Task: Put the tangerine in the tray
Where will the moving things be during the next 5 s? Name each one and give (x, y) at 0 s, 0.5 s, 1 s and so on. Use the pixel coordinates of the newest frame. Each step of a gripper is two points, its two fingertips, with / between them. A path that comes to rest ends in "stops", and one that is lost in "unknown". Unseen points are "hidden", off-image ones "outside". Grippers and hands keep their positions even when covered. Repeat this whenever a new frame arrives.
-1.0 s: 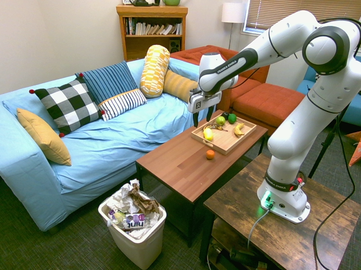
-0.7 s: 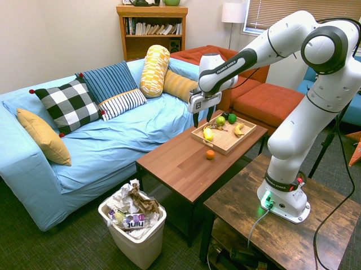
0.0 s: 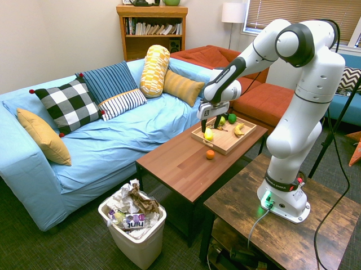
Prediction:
orange tangerine: (210, 154) (210, 154) (210, 154) (210, 154) (210, 154) (210, 153) (209, 150) (211, 146) (217, 140) (223, 134) (224, 135)
robot gripper: (204, 133)/(215, 128) (204, 139)/(215, 135) (204, 147)/(215, 143) (204, 151)/(214, 147) (203, 156)/(214, 152) (204, 156)/(213, 152) (204, 153)/(212, 149) (208, 148)/(214, 145) (213, 142)/(220, 139) (219, 136)/(226, 134) (221, 135)/(228, 133)

